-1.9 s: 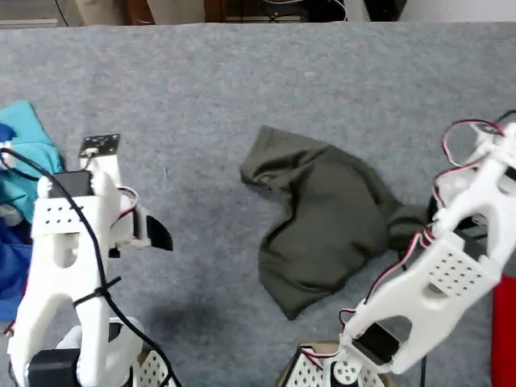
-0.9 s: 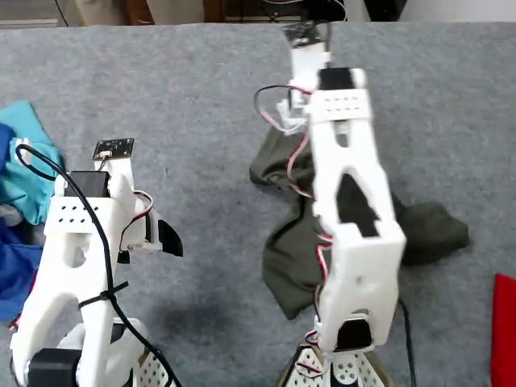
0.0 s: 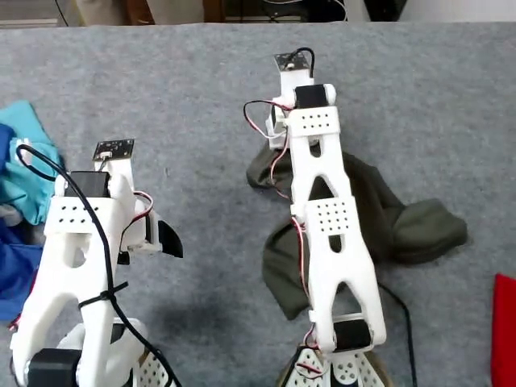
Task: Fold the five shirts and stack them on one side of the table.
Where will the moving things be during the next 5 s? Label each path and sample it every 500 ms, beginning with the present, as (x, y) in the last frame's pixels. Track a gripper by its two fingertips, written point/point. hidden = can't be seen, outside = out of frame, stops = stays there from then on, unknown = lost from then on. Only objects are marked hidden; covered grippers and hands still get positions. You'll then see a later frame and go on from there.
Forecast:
olive green T-shirt: (344, 219) (350, 211) (363, 208) (378, 193) (388, 186) (399, 190) (396, 195) (340, 202) (315, 205) (347, 213) (376, 229)
left gripper: (182, 257)/(127, 264) (183, 257)/(128, 264) (220, 277)/(169, 269) (256, 296)/(209, 273) (241, 284)/(193, 268) (202, 257)/(152, 257) (175, 235)/(123, 247) (198, 232)/(143, 240) (240, 232)/(183, 232) (282, 239)/(227, 229) (292, 252)/(240, 238)
right gripper: (286, 152)/(294, 151) (340, 112)/(348, 113) (399, 109)/(407, 112) (421, 88)/(429, 92) outside outside outside outside (386, 98)/(394, 98) (470, 168)/(477, 172) (509, 210)/(514, 216)

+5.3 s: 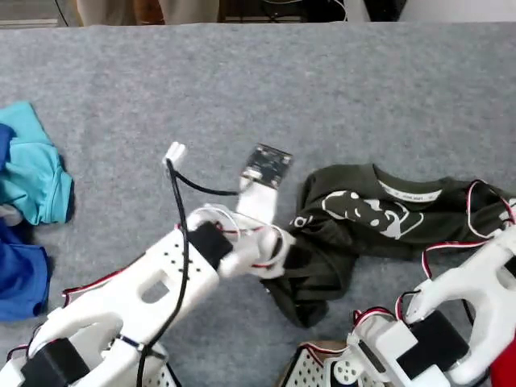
left gripper: (306, 263)/(256, 246) (316, 266)/(273, 247) (325, 268)/(289, 248) (330, 267)/(297, 246) (332, 263)/(301, 243) (332, 261)/(302, 241) (327, 250)/(297, 231) (328, 242)/(298, 225) (333, 243)/(305, 226) (334, 240)/(313, 228) (325, 235)/(317, 230)
right gripper: (508, 214)/(514, 219) (507, 216)/(513, 222) (507, 218)/(512, 224) (506, 220)/(512, 225) (506, 221)/(512, 226) (506, 221)/(512, 227) (506, 221)/(511, 227) (504, 223)/(510, 228) stops

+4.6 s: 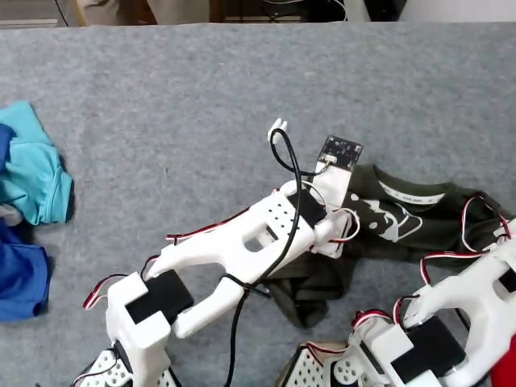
olive green T-shirt: (377, 230) (377, 230) (369, 208) (361, 187) (347, 172) (309, 186) (296, 212) (295, 187) (288, 156) (278, 148) (265, 128)
left gripper: (334, 239)/(315, 228) (323, 234)/(318, 231) (299, 183)/(292, 179) (274, 131)/(266, 127) (230, 96)/(219, 93) (103, 124)/(90, 128) (48, 156)/(34, 160) (70, 113)/(58, 117) (102, 72)/(91, 75) (126, 65)/(116, 66) (122, 40)/(114, 40)
right gripper: (502, 224)/(508, 230) (502, 224)/(508, 230) outside outside outside outside outside outside outside (390, 2)/(398, 2) outside

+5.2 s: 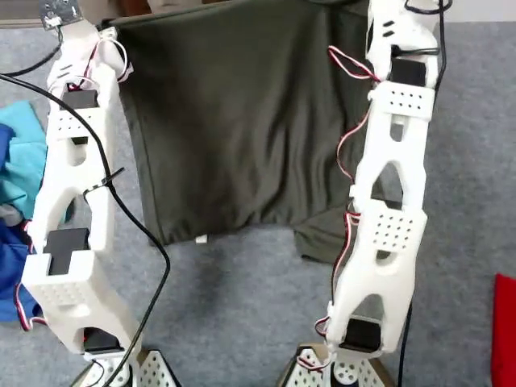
olive green T-shirt: (260, 117) (269, 137) (275, 164) (277, 179) stops
left gripper: (113, 24)/(105, 25) (131, 77)/(122, 78) (137, 120)/(128, 121) (146, 152)/(138, 152) (142, 159)/(135, 159) (148, 161)/(140, 161) (152, 165)/(145, 165) stops
right gripper: outside (379, 2)/(387, 2) (383, 62)/(391, 64) (419, 89)/(441, 97) (411, 102)/(436, 108) (328, 143)/(344, 133) (252, 178)/(259, 158) (238, 179)/(247, 161) (232, 177)/(243, 162) (232, 173)/(241, 163) (233, 168)/(238, 163)

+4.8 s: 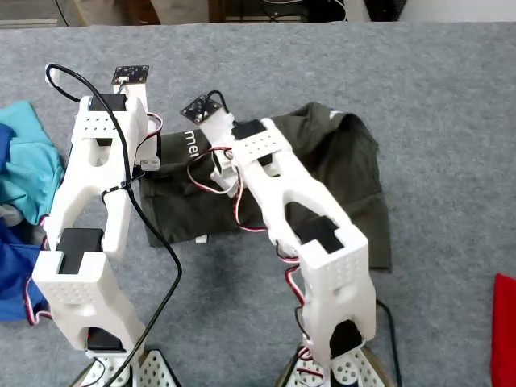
olive green T-shirt: (277, 182) (277, 182) (277, 182) (277, 168) (277, 153) (272, 146) (267, 139) (268, 164) (272, 168) (272, 173) (274, 181)
left gripper: (152, 166)/(145, 166) (152, 166)/(145, 166) (152, 166)/(145, 166) (153, 138)/(146, 138) (154, 110)/(146, 110) (154, 79)/(146, 78) (155, 47)/(147, 46) (154, 101)/(146, 101) (168, 159)/(160, 158) (167, 189)/(159, 188) (163, 196)/(155, 195)
right gripper: (233, 169)/(239, 164) (232, 166)/(238, 161) (277, 140)/(283, 136) (340, 89)/(347, 87) (403, 39)/(410, 37) (390, 25)/(397, 23) (377, 11)/(385, 10) (361, 77)/(368, 74) (372, 114)/(378, 110) (376, 148)/(382, 144) (385, 194)/(391, 190)

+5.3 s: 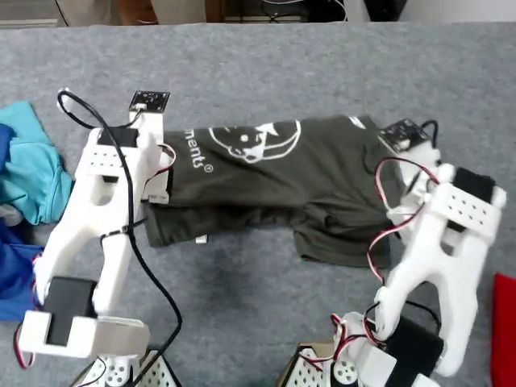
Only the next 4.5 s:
left gripper: (161, 200)/(153, 199) (160, 204)/(152, 203) (164, 202)/(151, 201) (166, 190)/(147, 190) (179, 177)/(159, 175) (182, 194)/(165, 191) (169, 230)/(157, 228) (167, 233)/(155, 231) (174, 196)/(161, 194) (181, 165)/(168, 163)
right gripper: (390, 221)/(396, 217) (393, 246)/(398, 242) (389, 250)/(401, 239) (385, 229)/(399, 216) (368, 173)/(385, 161) (355, 136)/(372, 128) (356, 131)/(369, 125) (357, 128)/(369, 123) (350, 123)/(361, 118) (329, 123)/(340, 117)

